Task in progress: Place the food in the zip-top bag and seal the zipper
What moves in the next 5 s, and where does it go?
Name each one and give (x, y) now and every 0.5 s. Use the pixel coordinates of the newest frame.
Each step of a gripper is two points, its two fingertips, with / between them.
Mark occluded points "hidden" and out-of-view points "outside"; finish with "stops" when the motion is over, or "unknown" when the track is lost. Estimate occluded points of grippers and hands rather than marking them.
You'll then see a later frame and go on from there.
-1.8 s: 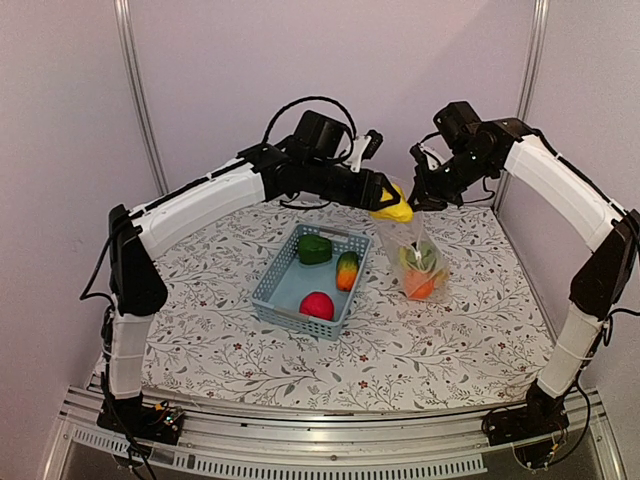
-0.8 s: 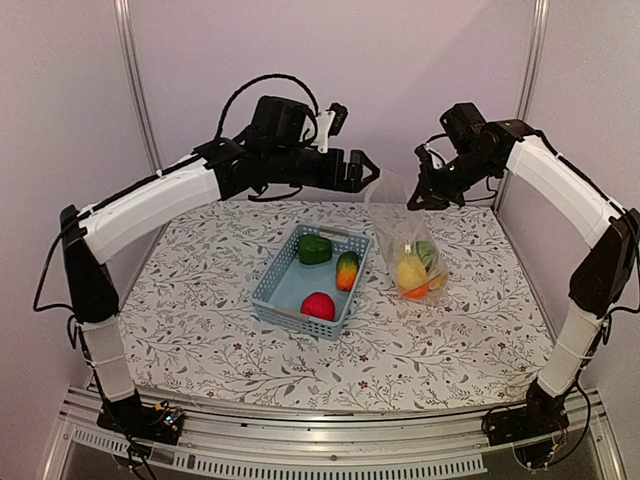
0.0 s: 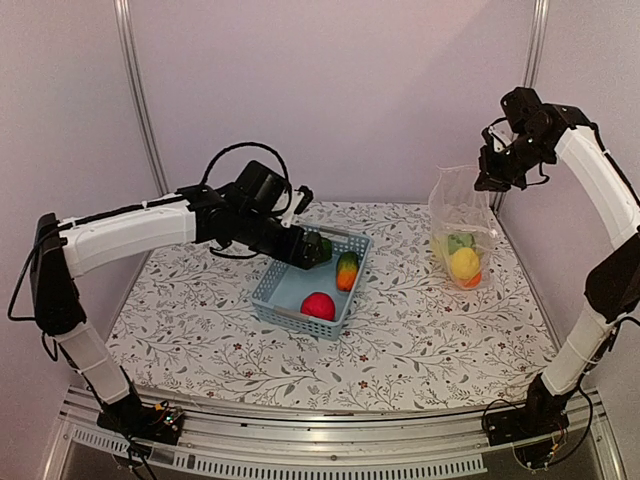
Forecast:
yellow toy fruit: (464, 264) (453, 274) (448, 277) (447, 278) (447, 278) (448, 280) (442, 283) (429, 286) (416, 287) (412, 287) (413, 280)
red toy apple: (318, 308) (318, 308) (318, 308) (318, 308) (320, 302) (332, 260) (362, 203) (385, 210) (395, 248) (400, 265) (412, 264)
clear zip-top bag: (462, 229) (449, 246) (445, 250) (445, 251) (446, 251) (447, 252) (439, 256) (428, 260) (418, 258) (412, 255) (414, 249)
robot's left gripper: (289, 247)/(324, 258) (293, 303)/(324, 308) (299, 308)/(330, 310) (303, 304)/(332, 305) (306, 304)/(329, 305) (321, 252)/(343, 253) (347, 192)/(367, 192) (375, 202)/(393, 207) (373, 219)/(396, 224) (367, 203)/(403, 209) (333, 163)/(373, 170)
robot's right gripper: (476, 188)/(476, 188) (443, 214)/(443, 214) (435, 223)/(435, 223) (436, 226)/(436, 226) (438, 232)/(438, 232) (439, 229)/(439, 229) (429, 229)/(429, 229) (415, 227)/(415, 227) (411, 217)/(411, 218) (411, 218)/(411, 218) (448, 187)/(449, 187)

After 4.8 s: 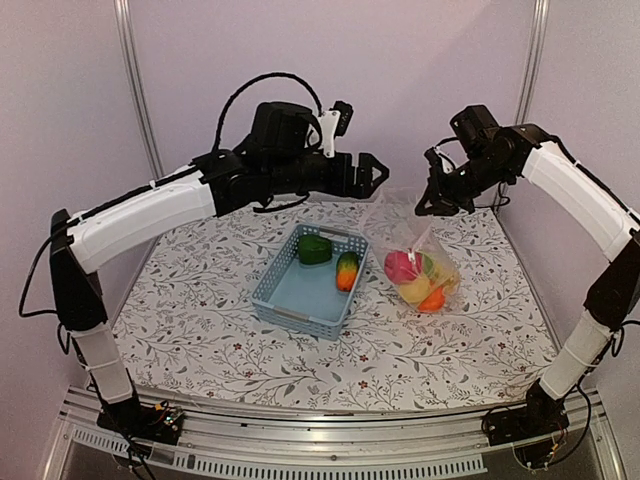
yellow toy fruit: (414, 287) (410, 267) (433, 267) (454, 267) (451, 268) (451, 268) (451, 269) (450, 270) stops
red toy apple: (402, 266) (432, 261) (448, 264) (465, 264) (467, 266) (468, 268) (470, 270) (470, 271) (465, 272) (457, 271) (449, 271)
green and orange toy mango: (347, 271) (347, 271) (347, 271) (347, 271) (347, 271) (347, 271) (346, 271) (344, 271) (336, 264) (331, 239) (355, 216)
clear zip-top bag: (411, 254) (419, 238) (439, 239) (459, 241) (457, 244) (458, 246) (459, 247) (458, 248) (454, 250) (446, 252) (440, 251)
robot's left gripper: (348, 169)/(388, 175) (321, 191)/(356, 197) (300, 216)/(334, 217) (304, 245)/(341, 240) (313, 254)/(348, 249) (325, 265)/(355, 261) (333, 274)/(356, 270) (337, 275)/(355, 271) (324, 272)/(343, 270) (315, 241)/(334, 240) (343, 218)/(361, 222)
robot's right gripper: (420, 211)/(420, 211) (435, 213)/(435, 213) (474, 185)/(474, 185) (466, 208)/(466, 208) (461, 214)/(461, 214) (459, 216)/(459, 216) (459, 220)/(460, 220) (459, 222)/(459, 223) (449, 223)/(449, 223) (433, 223)/(433, 223) (422, 219)/(422, 219)

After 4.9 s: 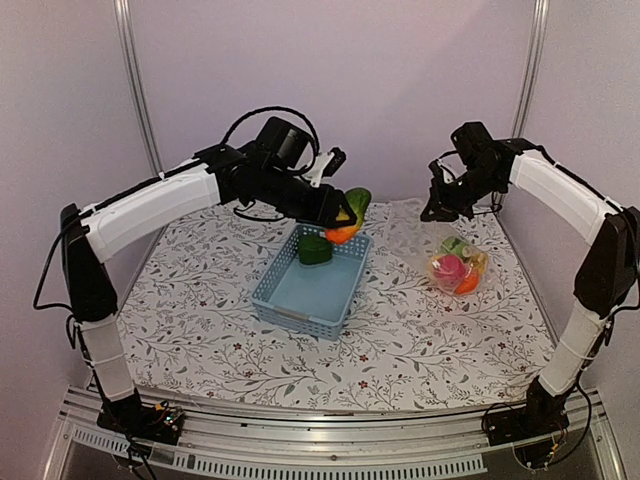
yellow toy fruit: (445, 271) (444, 270) (443, 270) (439, 270) (435, 271) stops
red toy apple: (449, 271) (448, 271) (447, 272) (445, 273) (441, 275) (437, 276) (439, 275) (441, 275) (443, 276) stops
green and orange toy mango: (348, 215) (383, 220) (398, 240) (400, 230) (407, 248) (410, 266) (411, 264) (412, 264) (415, 267) (416, 270) (416, 272)
robot's left gripper: (337, 219)/(355, 222) (371, 224)/(387, 226) (387, 244)/(402, 241) (387, 235)/(401, 226) (390, 237)/(407, 224) (385, 228)/(409, 209) (320, 144)/(356, 137) (279, 217)/(312, 223) (303, 228)/(336, 235) (300, 240)/(330, 247) (305, 255)/(334, 267)
robot's right gripper: (423, 219)/(423, 219) (422, 219)/(423, 219) (422, 220)/(422, 220) (418, 226)/(419, 226) (417, 224)/(417, 224) (414, 222)/(415, 222) (421, 219)/(421, 219) (423, 218)/(423, 219) (423, 222)/(424, 222) (425, 226)/(425, 226) (425, 232)/(425, 232)

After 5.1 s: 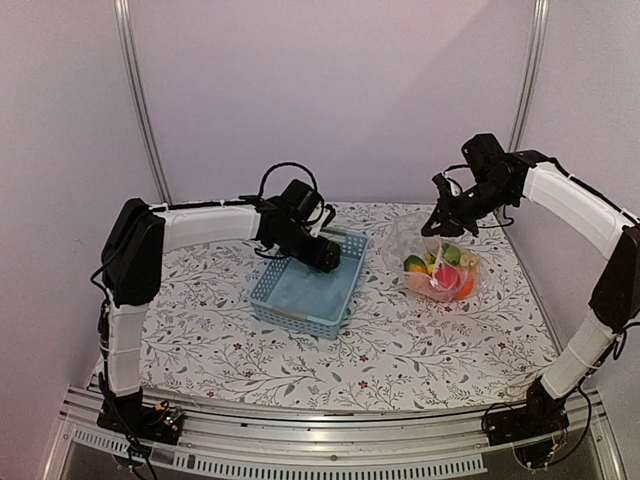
red toy apple: (446, 278) (446, 278) (447, 279) (447, 279) (446, 280) (445, 280) (445, 280) (443, 281) (441, 283) (437, 287) (434, 292)
green toy bell pepper: (322, 255) (317, 257) (314, 258) (317, 251) (322, 239) (328, 228) (363, 208) (389, 230) (401, 249) (411, 255) (428, 272)
robot's left gripper: (305, 252)/(336, 265) (301, 232)/(333, 245) (297, 243)/(326, 255) (304, 250)/(329, 261) (304, 260)/(326, 270) (312, 233)/(335, 241) (348, 209)/(371, 215) (376, 230)/(393, 237) (383, 259)/(401, 262) (395, 254)/(415, 251) (385, 239)/(416, 236)

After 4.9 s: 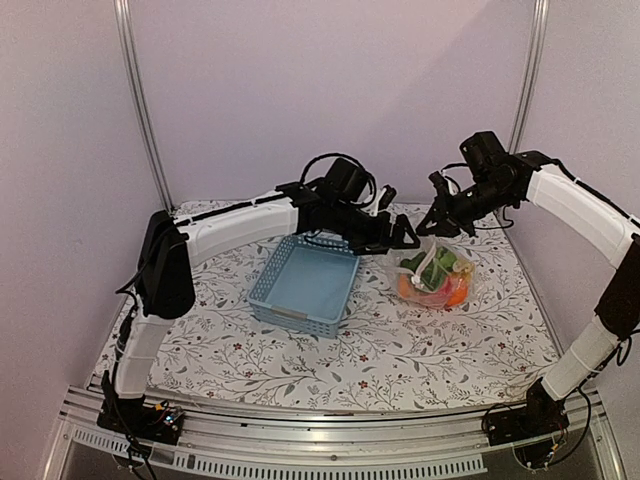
red toy apple: (434, 291) (431, 297) (401, 328) (393, 333) (397, 329) (406, 320) (407, 325) (402, 330) stops
green and orange toy mango: (408, 280) (405, 287) (377, 312) (368, 314) (369, 305) (372, 301) (373, 306) (366, 313) stops
green toy bell pepper: (428, 271) (428, 279) (411, 303) (401, 302) (404, 296) (407, 286) (408, 289) (404, 296) (402, 298) (405, 297) (410, 294)
clear zip-top bag: (430, 266) (426, 270) (403, 294) (395, 301) (396, 295) (399, 285) (401, 290) (394, 295) stops
robot's left gripper: (388, 250)/(419, 245) (362, 195)/(389, 226) (391, 249)/(399, 293) (396, 275)/(399, 294) (411, 264)/(412, 268) (418, 241)/(420, 243) (424, 231)/(425, 232) (417, 229)/(418, 230) (412, 236)/(413, 236) (412, 234)/(412, 235) (401, 230)/(409, 237)
robot's right gripper: (418, 233)/(418, 233) (419, 237)/(420, 238) (424, 228)/(425, 228) (422, 247)/(422, 248) (417, 239)/(424, 244) (448, 248)/(457, 251) (442, 239)/(451, 237) (440, 252)/(447, 248) (444, 287)/(449, 280) (425, 282)/(429, 278) (434, 266)/(434, 266)

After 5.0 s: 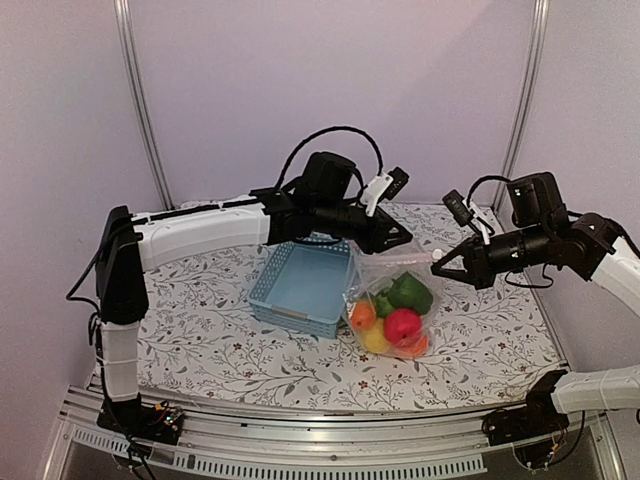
yellow toy fruit: (376, 336) (382, 344) (361, 359) (372, 379) (368, 366) (365, 356) (365, 356) (365, 355) (367, 353) stops
red toy apple: (402, 328) (406, 334) (382, 341) (396, 351) (392, 342) (387, 336) (387, 336) (388, 334) (389, 328) (391, 321) (390, 322)
green and orange toy mango: (363, 313) (370, 316) (343, 328) (351, 360) (346, 347) (341, 336) (341, 337) (342, 338) (345, 336) stops
green toy bell pepper: (410, 294) (416, 301) (388, 305) (378, 318) (376, 307) (375, 299) (374, 300) (373, 299) (370, 297) (365, 296) (363, 297)
clear zip-top bag: (392, 298) (398, 302) (370, 309) (367, 319) (365, 312) (363, 306) (362, 307) (361, 307) (361, 302) (362, 296) (359, 296)
robot's left gripper: (404, 232)/(409, 237) (388, 162)/(405, 189) (388, 193)/(401, 222) (380, 213)/(390, 241) (378, 222)/(386, 239) (390, 224)/(394, 235) (394, 232)/(396, 238) (395, 232)/(396, 236) (386, 230)/(386, 232) (351, 243)/(352, 245) (304, 263)/(305, 265)
robot's right gripper: (433, 269)/(433, 269) (433, 256)/(433, 255) (398, 249)/(398, 249) (407, 267)/(407, 266) (398, 252)/(398, 252) (396, 254)/(396, 254) (393, 255)/(394, 254) (394, 253)/(394, 252) (398, 244)/(398, 243) (401, 239)/(402, 238) (403, 237)/(403, 237)

